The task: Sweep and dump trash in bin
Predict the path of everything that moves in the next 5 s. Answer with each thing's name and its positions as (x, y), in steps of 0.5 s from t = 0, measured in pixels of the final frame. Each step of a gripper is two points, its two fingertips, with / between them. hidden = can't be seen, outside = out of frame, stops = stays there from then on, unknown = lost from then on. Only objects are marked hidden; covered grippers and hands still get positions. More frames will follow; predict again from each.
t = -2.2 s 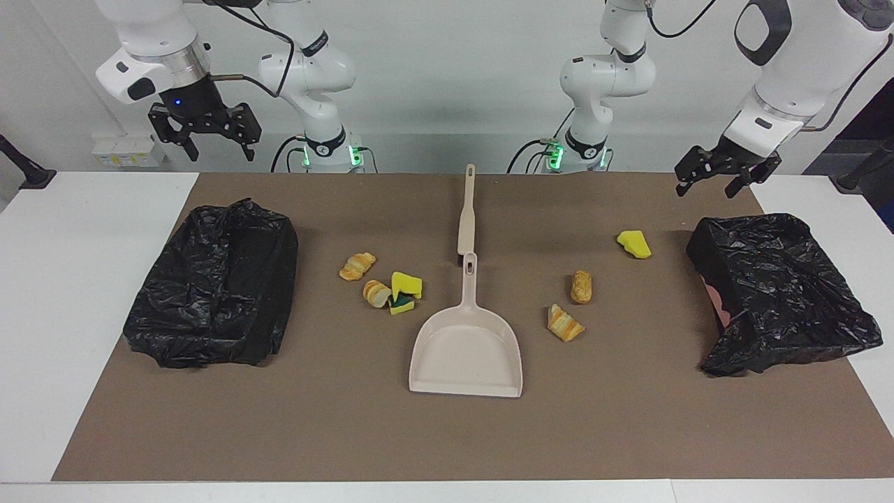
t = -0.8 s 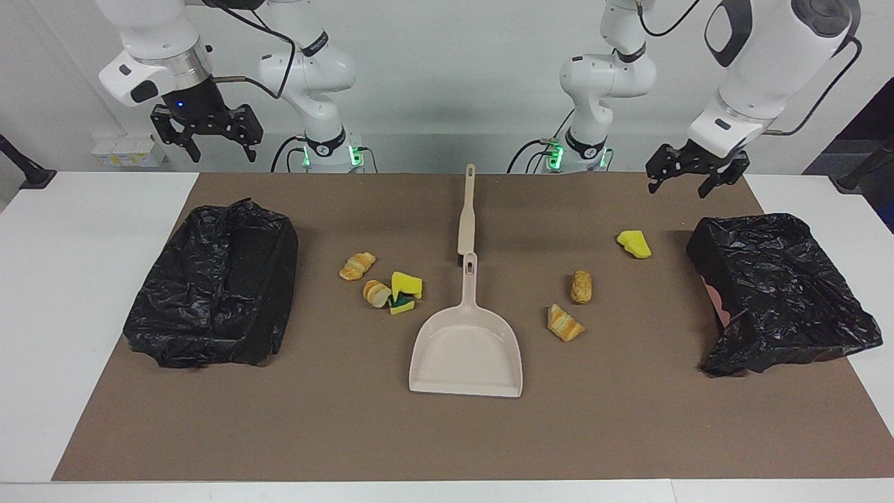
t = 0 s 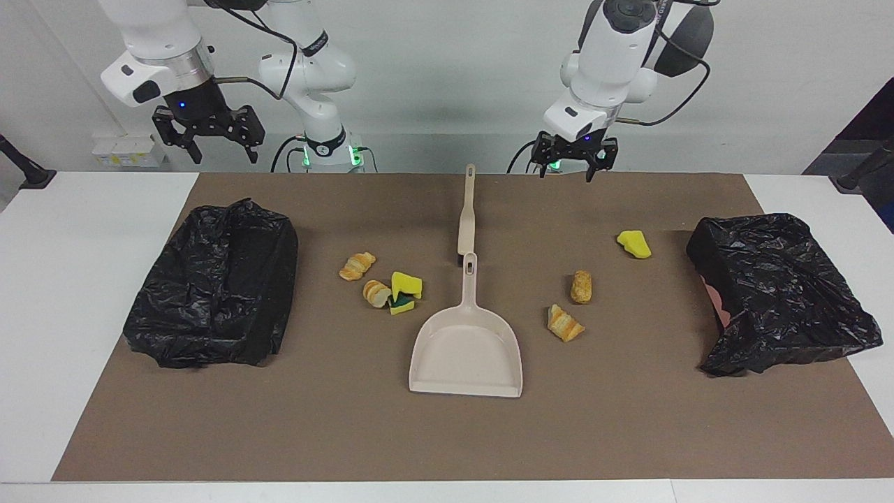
beige hand brush: (467, 218) (467, 218) (467, 218) (467, 218) (472, 219) (492, 224) (545, 229) (627, 222) (634, 218) (617, 235) (598, 260)
yellow sponge chunk: (634, 243) (634, 243) (634, 243) (634, 243) (634, 243) (634, 243) (634, 243) (634, 243) (631, 248) (612, 267) (586, 292)
left gripper: (197, 162)/(254, 162) (198, 169)/(256, 169) (200, 170)/(257, 170) (201, 172)/(257, 172) (202, 172)/(257, 172) (205, 173)/(261, 172) (277, 214)/(332, 213) (410, 271)/(458, 275) (441, 278)/(486, 283) (451, 279)/(485, 282) (460, 277)/(478, 277)
right gripper: (542, 176)/(588, 180) (492, 179)/(533, 186) (459, 190)/(496, 196) (454, 194)/(489, 200) (466, 195)/(481, 197) (483, 197)/(497, 197) (528, 203)/(541, 200) (597, 206)/(611, 198) (605, 204)/(619, 196) (593, 216)/(608, 210) (581, 235)/(595, 231)

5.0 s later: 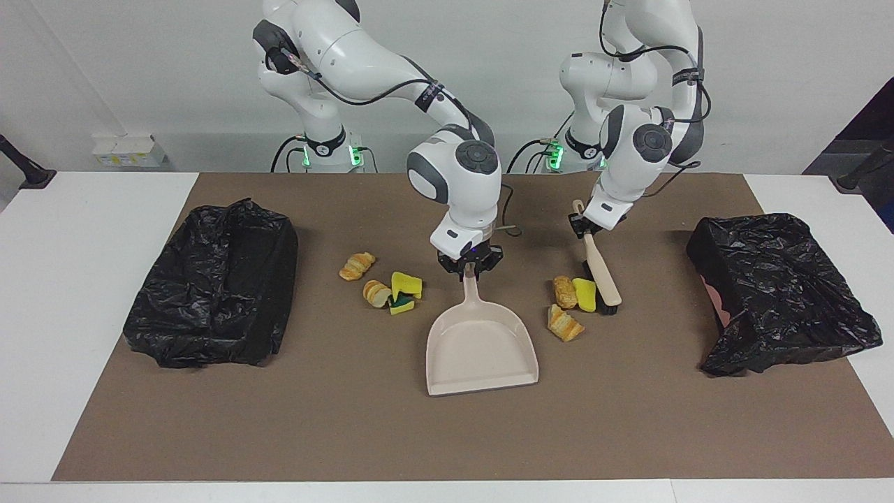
beige hand brush: (596, 261) (610, 275) (619, 284) (583, 282) (550, 278) (533, 269) (551, 272) (596, 273) (554, 252) (524, 234) (513, 228)
beige dustpan: (481, 341) (478, 313) (489, 293) (498, 291) (504, 289) (504, 289) (483, 283) (385, 260) (263, 244) (208, 239) (198, 224)
yellow sponge chunk: (584, 293) (589, 305) (585, 307) (550, 302) (517, 295) (498, 286) (476, 280) (380, 257) (262, 241) (208, 239) (213, 242)
small brown bread roll: (564, 292) (564, 292) (560, 290) (545, 282) (528, 273) (511, 264) (490, 258) (403, 235) (293, 218) (242, 218) (243, 230)
striped bread wedge: (564, 324) (564, 324) (557, 325) (532, 326) (510, 324) (497, 316) (475, 311) (376, 291) (261, 275) (211, 272) (217, 271)
left gripper: (461, 277)/(478, 277) (428, 261)/(442, 253) (428, 260)/(438, 250) (437, 260)/(446, 250) (443, 260)/(453, 250) (443, 260)/(453, 250) (420, 250)/(431, 240) (314, 214)/(327, 203) (181, 204)/(194, 191) (124, 205)/(134, 193) (116, 192)/(127, 179)
right gripper: (580, 236)/(594, 232) (592, 250)/(606, 246) (606, 257)/(621, 255) (578, 253)/(593, 254) (552, 247)/(567, 250) (539, 239)/(552, 242) (553, 242)/(567, 245) (584, 246)/(600, 244) (543, 225)/(557, 224) (512, 206)/(526, 205) (511, 213)/(533, 211)

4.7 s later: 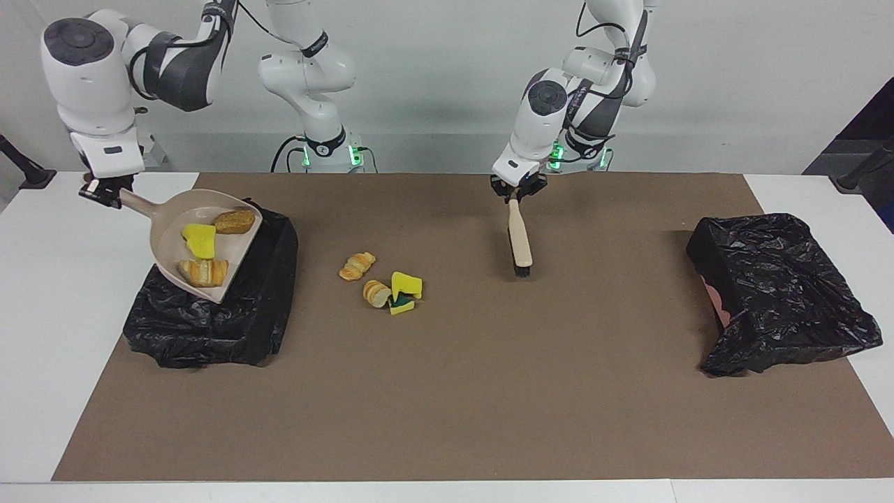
beige dustpan: (200, 239) (197, 216) (197, 193) (235, 188) (310, 210) (428, 293) (505, 354) (523, 359) stops
yellow sponge chunk: (200, 240) (221, 243) (239, 247) (233, 252) stops
small brown bread roll: (235, 221) (248, 235) (260, 247) stops
striped bread wedge: (204, 272) (223, 271) (240, 270) (229, 277) (218, 282) stops
left gripper: (115, 207)/(124, 194) (118, 184)/(128, 171) (122, 159)/(134, 147) (160, 142)/(173, 132) (251, 148)/(268, 142) (398, 223)/(417, 222) (489, 285)/(507, 285) (501, 288)/(527, 286) (497, 259)/(537, 255) (491, 208)/(531, 201) (485, 205)/(520, 198)
right gripper: (506, 201)/(520, 200) (513, 219)/(541, 216) (524, 236)/(563, 232) (563, 242)/(603, 240) (615, 238)/(657, 237) (660, 223)/(706, 223) (677, 205)/(725, 206) (677, 196)/(726, 197) (680, 195)/(729, 197) stops

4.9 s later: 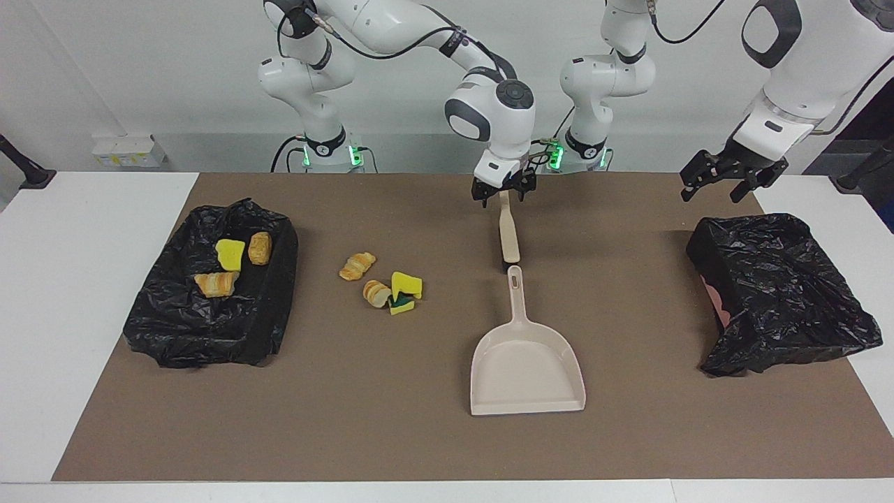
beige hand brush: (507, 225) (507, 225) (507, 224) (461, 215) (399, 232) (349, 249) (357, 249) (391, 240) (373, 233) (382, 242) (400, 248)
beige dustpan: (527, 361) (527, 361) (527, 361) (527, 361) (527, 361) (527, 361) (526, 362) (526, 364) (532, 363) (544, 332) (545, 300)
small croissant piece: (358, 265) (358, 265) (358, 265) (358, 265) (358, 265) (358, 265) (372, 264) (408, 260) (407, 260) (410, 259) (421, 257)
round striped bread piece: (376, 293) (376, 293) (376, 293) (376, 293) (376, 293) (376, 293) (387, 292) (419, 288) (419, 288) (419, 288) (427, 288)
yellow-green sponge piece: (407, 285) (407, 285) (407, 285) (407, 285) (407, 285) (407, 285) (417, 284) (448, 282) (448, 282) (448, 282) (456, 283)
small yellow-green sponge piece: (402, 303) (402, 303) (402, 303) (402, 303) (402, 303) (402, 303) (412, 303) (441, 300) stops
left gripper: (485, 207)/(521, 200) (485, 198)/(517, 193) (491, 197)/(507, 193) (450, 183)/(463, 181) (391, 197)/(406, 197) (345, 213)/(360, 213) (351, 215)/(366, 215) (380, 207)/(394, 206) (365, 198)/(380, 198) (374, 208)/(388, 208) (391, 217)/(406, 215)
right gripper: (686, 198)/(735, 200) (684, 200)/(733, 201) (657, 206)/(708, 211) (576, 240)/(624, 244) (533, 272)/(579, 275) (504, 295)/(548, 298) (505, 296)/(540, 300) (537, 298)/(552, 303) (560, 298)/(576, 306) (597, 291)/(606, 301) (616, 281)/(619, 293)

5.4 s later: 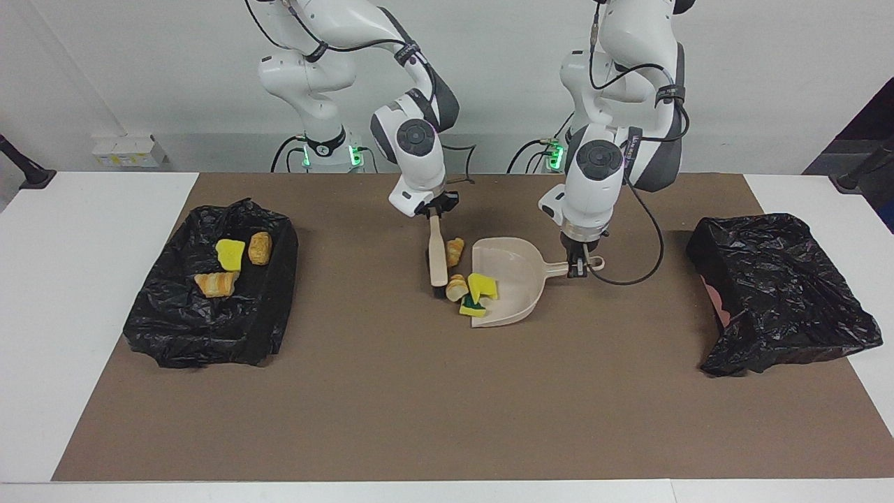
beige hand brush: (436, 247) (469, 235) (436, 202) (430, 198) (463, 215) stops
beige dustpan: (514, 279) (506, 270) (517, 278) (536, 284) (610, 271) (679, 266) (707, 263) (792, 263) (841, 257) (857, 248) (869, 242)
small croissant piece: (453, 253) (483, 239) (492, 244) (505, 250) (570, 234) (633, 230) (658, 227) (733, 236) (741, 239) (730, 238) (732, 236)
round striped bread piece: (457, 288) (490, 277) (499, 285) (518, 292) (592, 280) (665, 275) (694, 270) (766, 272) (774, 288) (762, 295) (761, 295)
yellow-green sponge piece: (482, 286) (512, 270) (525, 278) (544, 285) (620, 274) (694, 269) (723, 264) (794, 262) (808, 263) (796, 268) (792, 274)
small yellow-green sponge piece: (472, 306) (503, 289) (518, 299) (539, 306) (618, 295) (694, 289) (723, 283) (799, 285) (824, 284) (807, 287) (791, 293)
left gripper: (426, 218)/(441, 217) (459, 207)/(475, 205) (428, 168)/(442, 167) (421, 166)/(435, 166) (455, 184)/(468, 183) (457, 190)/(472, 189) (451, 194)/(476, 194) (330, 222)/(377, 223) (222, 196)/(277, 197) (196, 175)/(251, 176) (196, 173)/(251, 173)
right gripper: (576, 265)/(577, 277) (566, 256)/(567, 267) (582, 261)/(584, 272) (606, 267)/(609, 278) (688, 251)/(693, 263) (763, 237)/(771, 250) (792, 228)/(801, 242) outside outside outside outside

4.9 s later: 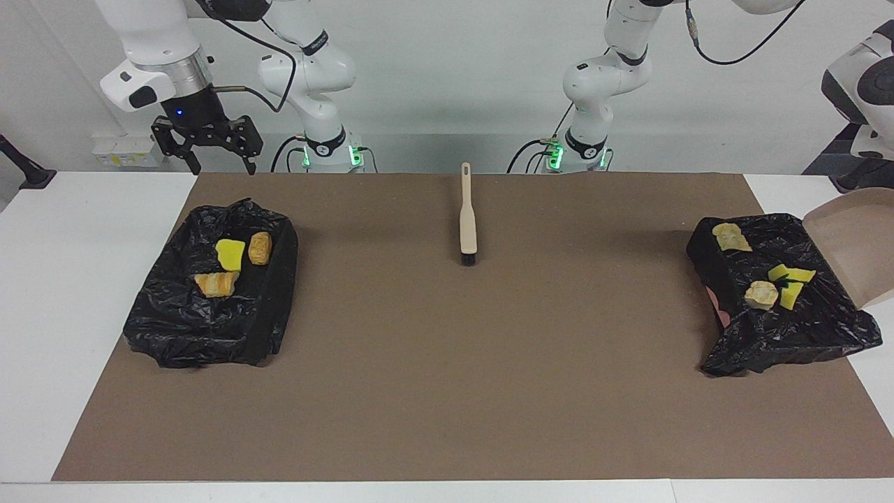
beige dustpan: (869, 242) (835, 256) (757, 288) (683, 305) (557, 301) (496, 327) (461, 338) (474, 348) stops
right gripper: outside outside (761, 221)/(779, 225) (686, 225)/(703, 228) (544, 232)/(562, 233) (490, 262)/(507, 262) (454, 279)/(471, 280) (467, 283)/(498, 283) (511, 282)/(556, 279) (604, 283)/(646, 276) (670, 267)/(714, 263)

